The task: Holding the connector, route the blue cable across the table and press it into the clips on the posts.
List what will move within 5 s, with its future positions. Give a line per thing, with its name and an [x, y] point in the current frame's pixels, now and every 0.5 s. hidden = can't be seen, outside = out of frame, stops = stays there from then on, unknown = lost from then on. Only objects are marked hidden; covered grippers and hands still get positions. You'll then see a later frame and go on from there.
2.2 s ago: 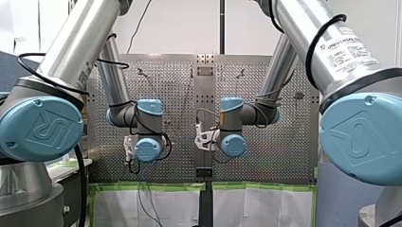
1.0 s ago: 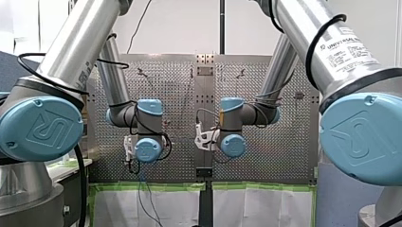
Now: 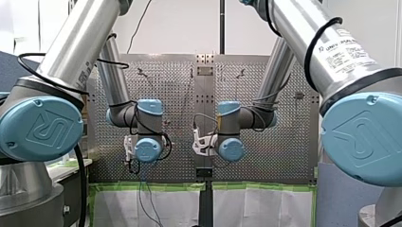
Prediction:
thin blue cable with connector: [153, 185] [153, 187] [153, 189] [153, 189] [152, 182] [148, 172] [143, 160] [144, 153] [145, 149] stops
robot's left gripper: [164, 137] [164, 137] [164, 147] [164, 147] [160, 132] [146, 114] [139, 97] [135, 79] [141, 72] [147, 64] [148, 69]
robot's right gripper: [212, 141] [213, 149] [213, 149] [212, 149] [199, 129] [194, 102] [189, 94] [184, 83] [179, 70] [177, 74] [176, 69]

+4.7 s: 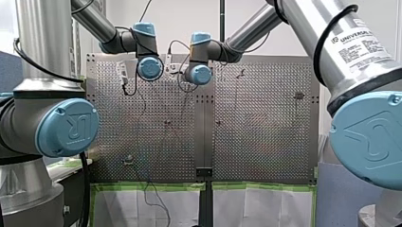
thin blue cable with connector: [148, 147] [147, 148] [146, 147] [144, 146] [137, 145] [133, 144] stops
robot's left gripper: [147, 65] [151, 70] [150, 74] [137, 76] [124, 73] [114, 70] [121, 71] [128, 73] [128, 78] [127, 73] [128, 80]

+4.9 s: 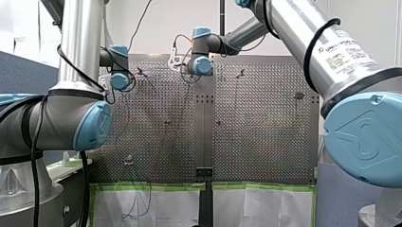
robot's left gripper: [129, 77] [121, 82] [119, 84] [123, 84] [123, 84] [132, 82] [132, 81] [136, 70] [146, 70] [148, 68] [152, 74]
robot's right gripper: [181, 68] [181, 67] [173, 72] [174, 74] [177, 77] [177, 78] [177, 79] stops

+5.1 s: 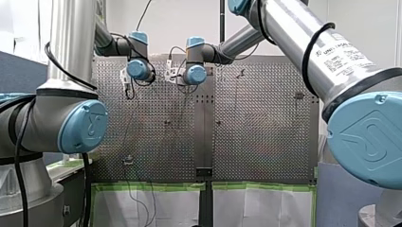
thin blue cable with connector: [139, 147] [139, 147] [139, 147] [138, 144] [137, 142] [136, 140] [137, 141] [139, 141] [140, 140] stops
robot's left gripper: [152, 75] [151, 77] [152, 78] [150, 88] [147, 103] [149, 108] [148, 121] [152, 127] [154, 123] [153, 121] [154, 118]
robot's right gripper: [179, 81] [179, 81] [178, 81] [180, 93] [181, 103] [181, 114] [183, 116] [186, 120] [191, 124] [196, 123] [202, 122]

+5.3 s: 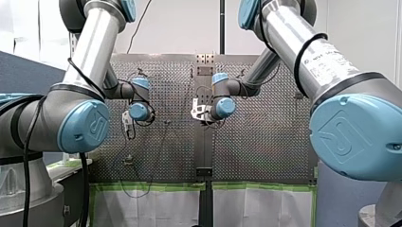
robot's left gripper: [152, 115] [152, 116] [151, 120] [154, 121] [160, 121] [173, 122] [177, 120] [180, 120] [181, 117] [182, 123] [182, 124]

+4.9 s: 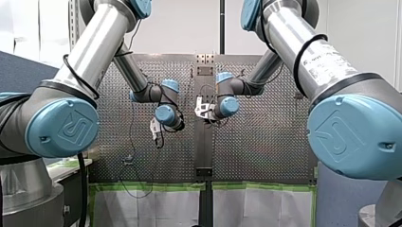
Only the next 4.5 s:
thin blue cable with connector: [145, 136] [145, 134] [145, 128] [146, 121] [147, 113] [149, 113] [151, 112] stops
robot's left gripper: [182, 124] [183, 118] [182, 100] [180, 81] [181, 74] [182, 73] [182, 74] [181, 74] [179, 76] [179, 81]
robot's right gripper: [206, 119] [206, 116] [209, 94] [214, 79] [214, 61] [215, 71] [220, 75] [227, 74] stops

